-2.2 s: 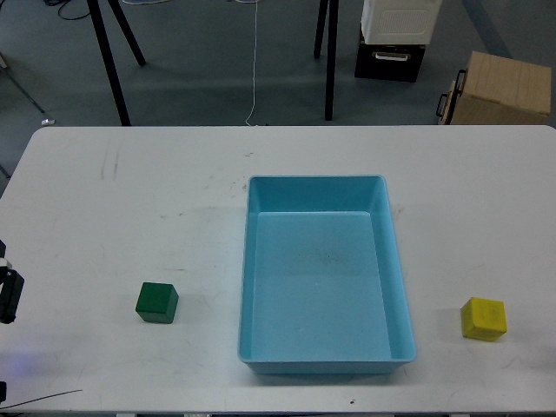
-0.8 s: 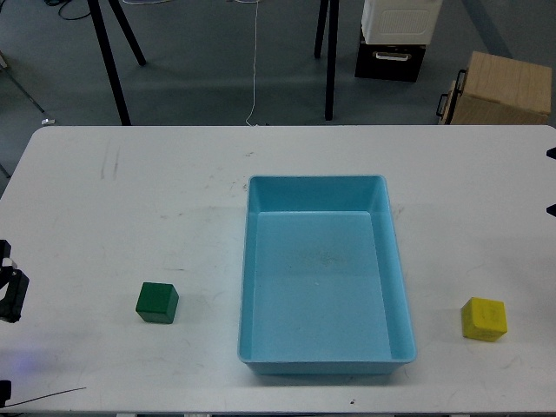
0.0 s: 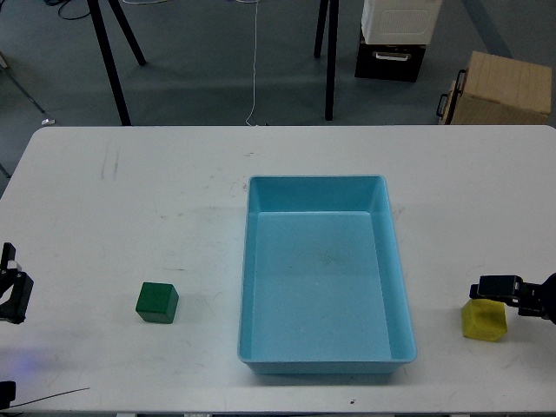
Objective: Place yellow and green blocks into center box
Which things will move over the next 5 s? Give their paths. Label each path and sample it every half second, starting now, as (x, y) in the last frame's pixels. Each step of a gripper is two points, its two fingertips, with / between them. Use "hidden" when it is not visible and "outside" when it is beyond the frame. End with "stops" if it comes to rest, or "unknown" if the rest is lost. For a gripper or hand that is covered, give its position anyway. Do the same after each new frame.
yellow block: (484, 319) (484, 319) (483, 319) (477, 285) (405, 232) (318, 270) (292, 297) stops
left gripper: (8, 244)/(0, 236) (11, 243)/(0, 235) (14, 246)/(0, 238) (13, 250)/(0, 242) (14, 249)/(0, 242) (15, 250)/(0, 242) (16, 250)/(0, 242) (15, 243)/(0, 235) (14, 231)/(0, 223) (25, 211)/(0, 199) (19, 146)/(0, 120)
right gripper: (483, 308)/(471, 292) (470, 318)/(457, 303) (464, 322)/(451, 309) (460, 288)/(451, 279) (389, 235)/(378, 224) (342, 242)/(313, 224) (378, 170)/(349, 126) (437, 135)/(429, 87) (502, 192)/(508, 166) (544, 243)/(554, 231) (543, 244)/(554, 232)

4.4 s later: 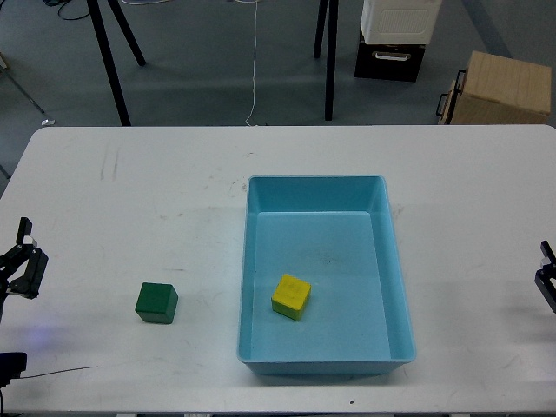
left gripper: (25, 219)/(0, 208) (20, 154)/(0, 130) (14, 89)/(0, 51) (107, 104)/(76, 52) (205, 164)/(230, 113) (201, 203)/(220, 176) (197, 243)/(210, 239) (186, 263)/(197, 263) (178, 277)/(189, 277) (172, 286)/(183, 287) (172, 293)/(182, 295)
right gripper: (544, 242)/(554, 231) (543, 244)/(554, 232) (543, 245)/(554, 233) (543, 248)/(554, 237) (541, 253)/(554, 241) (543, 256)/(554, 245) (545, 259)/(554, 248) (545, 262)/(554, 251) stops

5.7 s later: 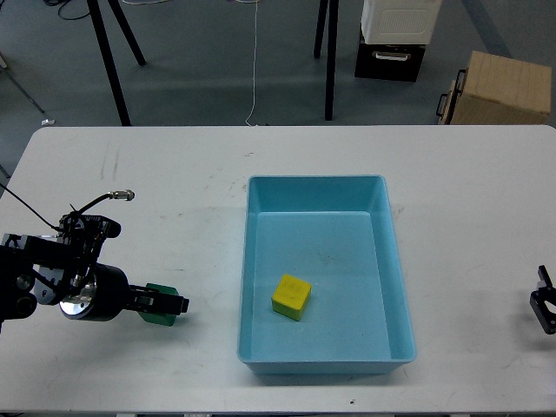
green block: (158, 305) (169, 307) (174, 304) (179, 271) (244, 232) (297, 253) (325, 309) (333, 336) stops
left gripper: (177, 301)/(188, 306) (180, 305)/(190, 310) (182, 303)/(191, 308) (184, 271)/(191, 273) (249, 233)/(255, 234) (301, 253)/(308, 255) (311, 263)/(323, 266) (277, 166)/(298, 148) (221, 91)/(230, 54) (144, 116)/(116, 92) (67, 140)/(2, 130)
right gripper: (541, 267)/(554, 255) (542, 267)/(554, 255) (543, 268)/(554, 257) (544, 268)/(554, 257) (545, 268)/(554, 257) (546, 272)/(554, 260) (545, 274)/(554, 262) (545, 271)/(554, 260) (540, 267)/(554, 255) (523, 256)/(554, 243) (507, 245)/(554, 231)

